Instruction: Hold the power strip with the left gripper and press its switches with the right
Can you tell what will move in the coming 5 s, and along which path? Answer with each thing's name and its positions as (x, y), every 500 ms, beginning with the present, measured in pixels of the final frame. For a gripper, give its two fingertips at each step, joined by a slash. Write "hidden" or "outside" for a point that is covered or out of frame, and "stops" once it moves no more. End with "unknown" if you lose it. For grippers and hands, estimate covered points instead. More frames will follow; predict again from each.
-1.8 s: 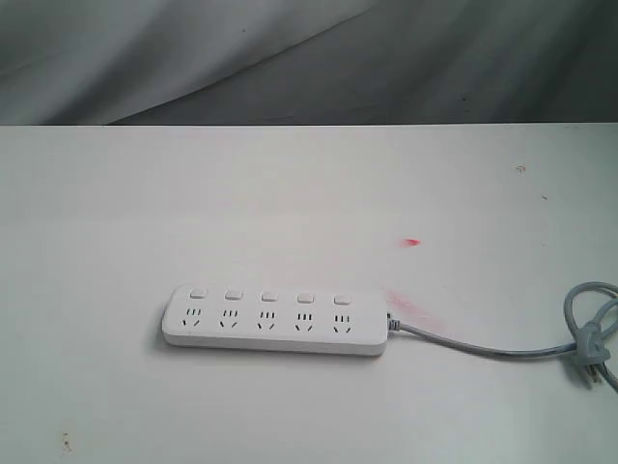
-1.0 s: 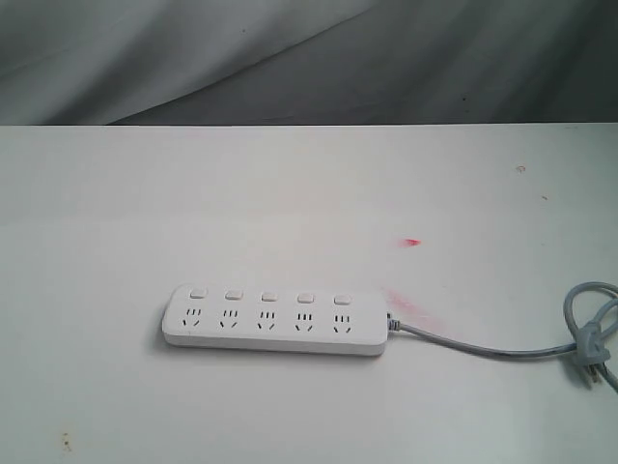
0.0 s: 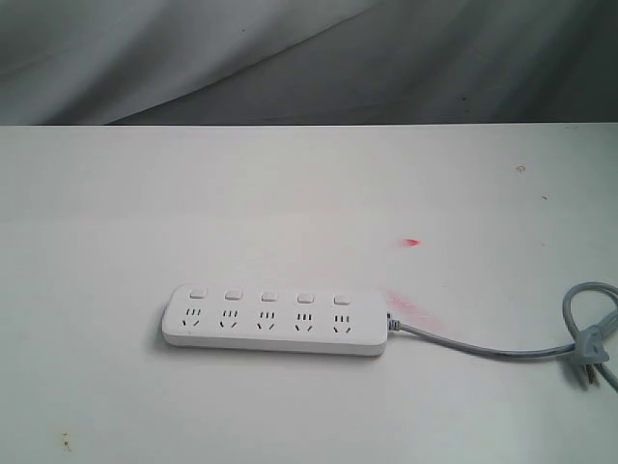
robot's left gripper: outside outside (103, 50)/(104, 51) (81, 100)/(82, 100) (46, 111)/(46, 112) (85, 190)/(85, 190) (125, 210)/(124, 234) (142, 240)/(134, 292) (173, 271)/(158, 323) (179, 267)/(170, 315) (181, 283)/(170, 329)

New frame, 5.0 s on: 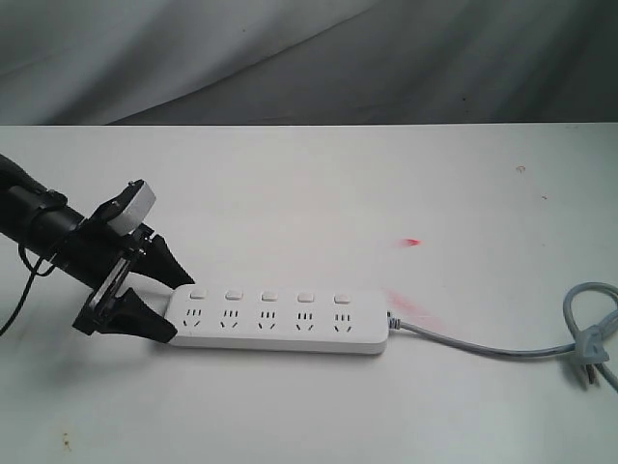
robot's right gripper: outside outside outside outside outside outside outside outside outside (442, 77)/(442, 77) (299, 207)/(299, 207)

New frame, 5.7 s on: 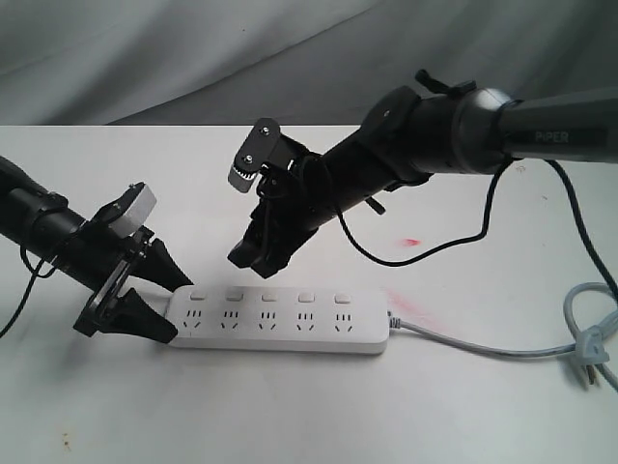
robot's right gripper: (235, 258)/(256, 219) (213, 256)/(228, 211) (187, 267)/(205, 225) (197, 285)/(213, 244) (199, 287)/(215, 246) (192, 291)/(208, 250) (196, 291)/(215, 251) (203, 294)/(221, 254) (198, 293)/(213, 252) (238, 270)/(249, 231) (229, 280)/(241, 239)

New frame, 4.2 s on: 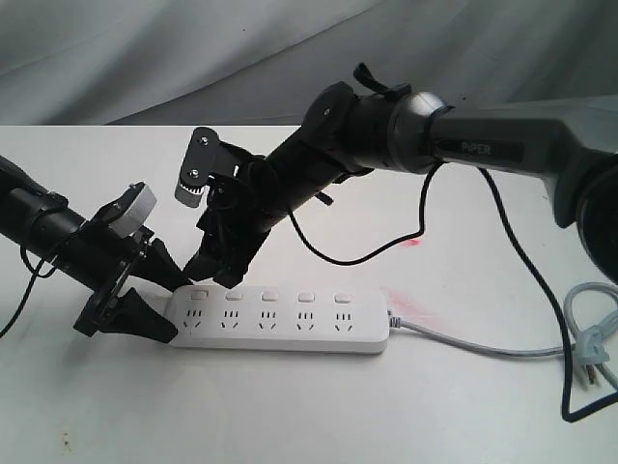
robot's right gripper: (193, 273)/(205, 229) (235, 282)/(245, 242) (231, 289)/(243, 248) (233, 294)/(246, 254) (234, 296)/(248, 257) (237, 296)/(252, 257) (234, 266)/(247, 223) (262, 264)/(273, 223) (267, 289)/(279, 250) (273, 291)/(284, 251) (273, 291)/(284, 251)

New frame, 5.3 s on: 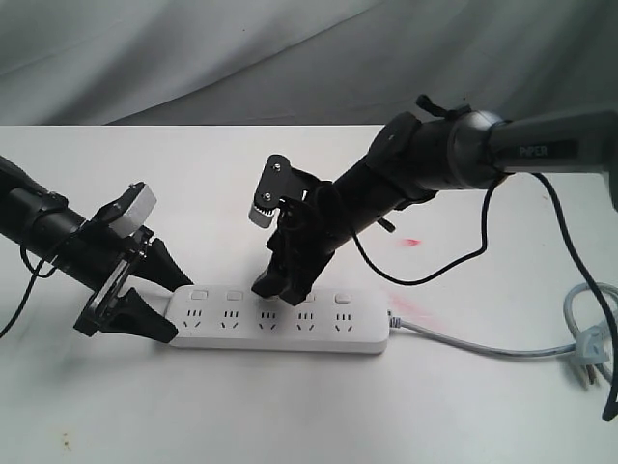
robot's right gripper: (263, 292)/(275, 251) (264, 294)/(278, 254) (277, 295)/(290, 257) (273, 301)/(286, 262) (267, 271)/(278, 227) (293, 278)/(304, 235) (296, 280)/(308, 238) (302, 288)/(313, 245) (304, 291)/(316, 249) (303, 295)/(317, 255) (305, 301)/(321, 263)

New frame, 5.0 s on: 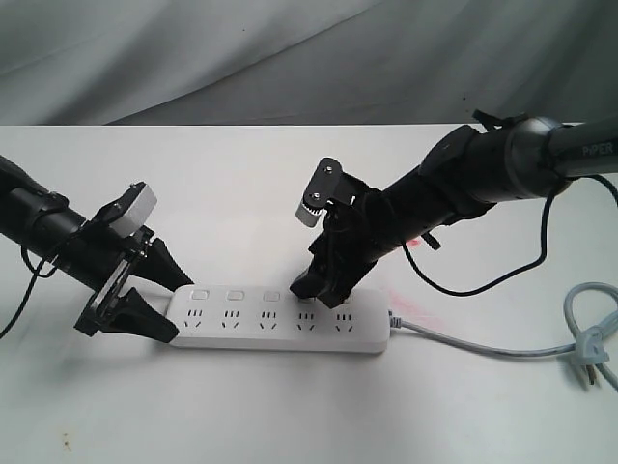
robot's right gripper: (305, 301)/(321, 263) (306, 265)/(319, 224) (341, 279)/(353, 240) (344, 288)/(357, 250) (345, 286)/(358, 249) (344, 285)/(358, 248) (341, 294)/(356, 259) (339, 288)/(355, 254) (387, 72)/(433, 35) outside outside

